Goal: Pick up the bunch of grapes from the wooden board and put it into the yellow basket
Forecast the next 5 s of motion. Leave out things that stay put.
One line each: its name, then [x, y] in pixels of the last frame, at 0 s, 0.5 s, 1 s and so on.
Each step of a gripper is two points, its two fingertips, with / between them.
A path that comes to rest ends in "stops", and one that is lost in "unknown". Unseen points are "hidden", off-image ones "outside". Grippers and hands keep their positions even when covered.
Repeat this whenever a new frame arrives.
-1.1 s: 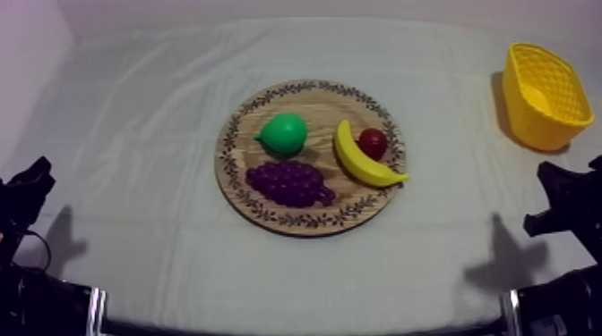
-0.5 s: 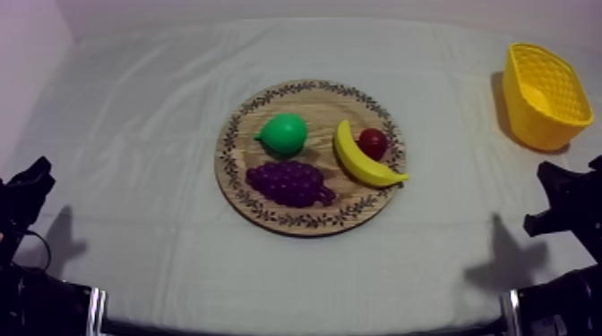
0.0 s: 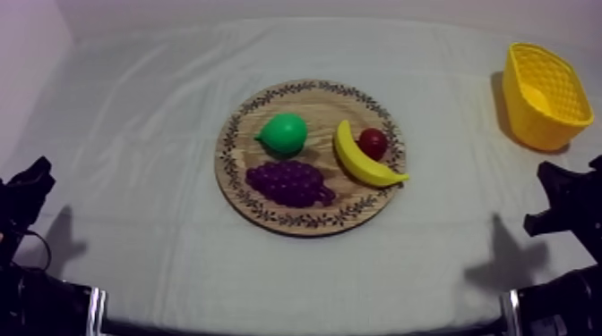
purple bunch of grapes: [290, 183] [290, 183] [290, 183] [290, 183] [290, 183] [290, 183] [290, 183] [290, 184] [302, 177] [361, 114] [420, 50]
robot's right gripper: [553, 175]/[553, 174] [550, 176]/[551, 176] [567, 108]/[567, 107] [541, 3]/[541, 3] [457, 23]/[457, 22] [380, 93]/[380, 92] [339, 169]/[351, 109] [312, 194]/[325, 136] [304, 210]/[317, 158] [323, 197]/[332, 156] [387, 101]/[410, 65]

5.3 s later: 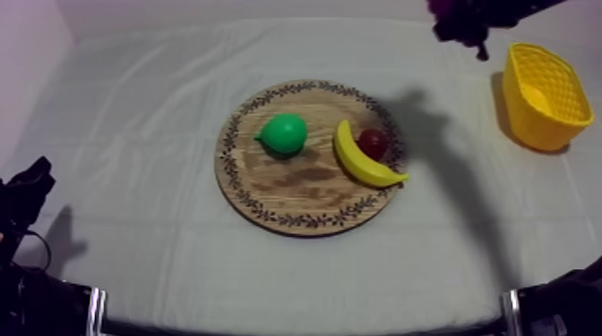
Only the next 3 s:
purple bunch of grapes: [455, 12] [516, 37] [554, 78] [553, 114] [544, 109] stops
robot's right gripper: [449, 45]/[480, 26] [526, 44]/[559, 43] [528, 68]/[571, 73] [552, 60]/[592, 66] [589, 87]/[600, 88] [582, 157]/[585, 157] [554, 176]/[555, 175]

